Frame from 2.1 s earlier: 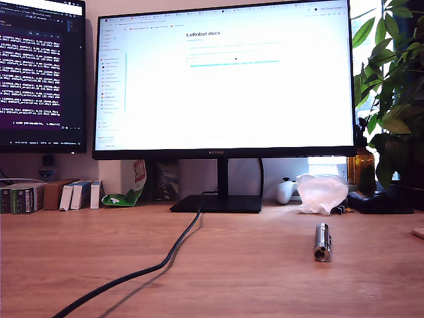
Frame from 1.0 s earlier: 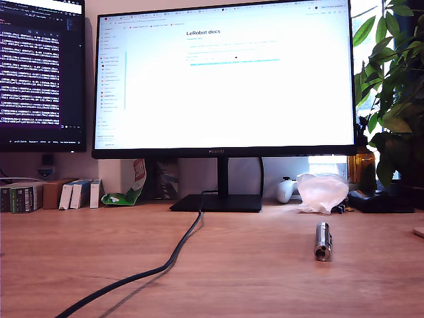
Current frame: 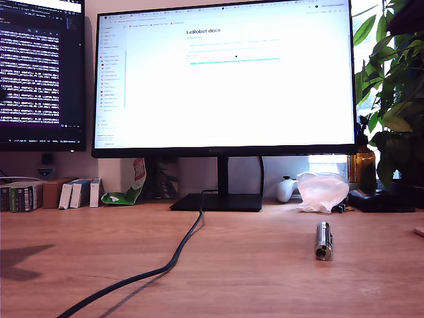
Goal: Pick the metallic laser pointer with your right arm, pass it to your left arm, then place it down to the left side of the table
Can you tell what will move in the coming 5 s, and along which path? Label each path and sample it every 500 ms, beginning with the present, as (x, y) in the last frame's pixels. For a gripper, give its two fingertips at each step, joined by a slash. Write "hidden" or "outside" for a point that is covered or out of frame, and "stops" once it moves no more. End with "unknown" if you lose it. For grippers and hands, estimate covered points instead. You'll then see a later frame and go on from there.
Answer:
metallic laser pointer: (323, 242) (323, 242) (323, 242) (323, 242) (324, 241) (325, 241) (326, 241) (311, 231) (258, 174) (212, 74) (195, 12)
left gripper: (6, 94)/(5, 97) (28, 110)/(27, 114) (45, 106)/(44, 111) (59, 91)/(58, 96) (64, 88)/(63, 93) (67, 87)/(65, 92) (70, 86)/(68, 92) (72, 85)/(71, 90) (81, 75)/(79, 81) (105, 47)/(103, 55) (118, 24)/(119, 42)
right gripper: (386, 28)/(391, 34) (330, 119)/(350, 128) (307, 191)/(337, 203) (309, 228)/(343, 242) (312, 237)/(342, 248) (314, 240)/(339, 246) (316, 243)/(336, 244) (302, 235)/(321, 234) (250, 171)/(269, 172) (204, 75)/(222, 76) (186, 13)/(206, 14)

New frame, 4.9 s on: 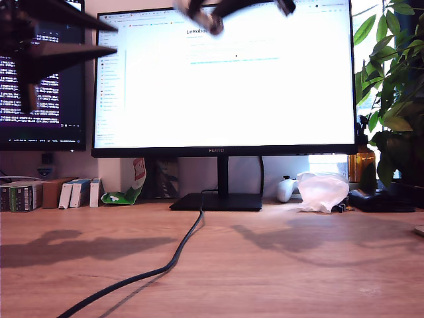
metallic laser pointer: (199, 15) (179, 1) (161, 0) (131, 0) (136, 4) (135, 6) (127, 2) hidden hidden (134, 0) (137, 3)
left gripper: (118, 30)/(117, 50) (119, 0)/(126, 7) (129, 0)/(136, 0) (132, 0)/(140, 0) (138, 0)/(146, 0) (141, 0)/(151, 0) (141, 0)/(149, 1) (139, 0)/(147, 0) stops
right gripper: (191, 17)/(211, 18) (169, 0)/(185, 0) outside outside (138, 0)/(144, 2) (138, 0)/(145, 4) outside outside outside outside outside

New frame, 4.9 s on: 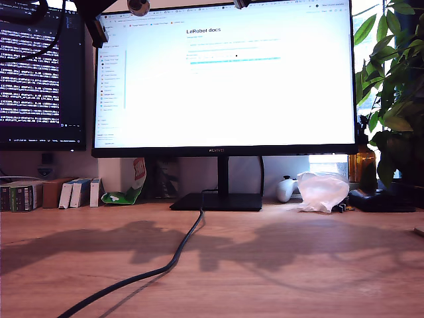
metallic laser pointer: (138, 1) (135, 8) (104, 64) (74, 115) (44, 146) (31, 189) (30, 217) (31, 227) (34, 239) (42, 190) (53, 106)
left gripper: (138, 0)/(146, 0) (130, 0)/(142, 0) (106, 45)/(122, 46) (82, 93)/(101, 94) (63, 152)/(75, 149) (57, 208)/(66, 201) (56, 237)/(67, 230) (56, 247)/(68, 240) (54, 250)/(68, 244) (53, 192)/(66, 184) (61, 98)/(70, 89)
right gripper: outside (147, 0)/(146, 2) (165, 0)/(167, 8) (179, 0)/(182, 11) (170, 0)/(174, 4) outside outside outside outside outside outside

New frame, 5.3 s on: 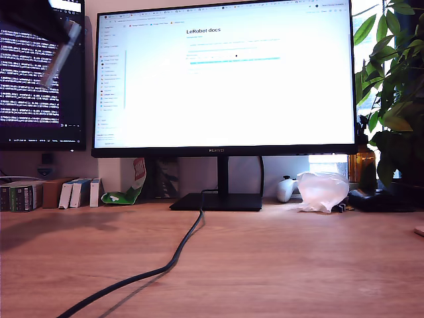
metallic laser pointer: (60, 56) (48, 21) (48, 5) hidden hidden hidden hidden hidden (14, 28) (13, 48) (15, 70)
left gripper: (66, 41)/(72, 32) outside outside outside outside outside outside outside outside (5, 21)/(2, 18) (13, 48)/(7, 45)

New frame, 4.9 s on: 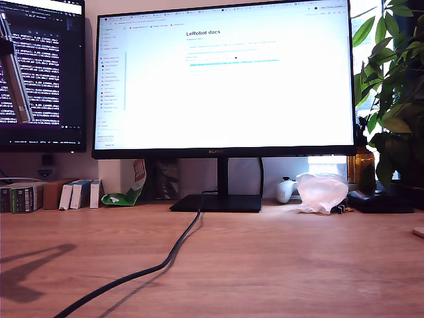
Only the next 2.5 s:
metallic laser pointer: (13, 69) (11, 141) (3, 199) hidden hidden hidden
left gripper: (11, 47)/(5, 44) (13, 120)/(7, 117) (6, 182)/(1, 178) outside outside outside

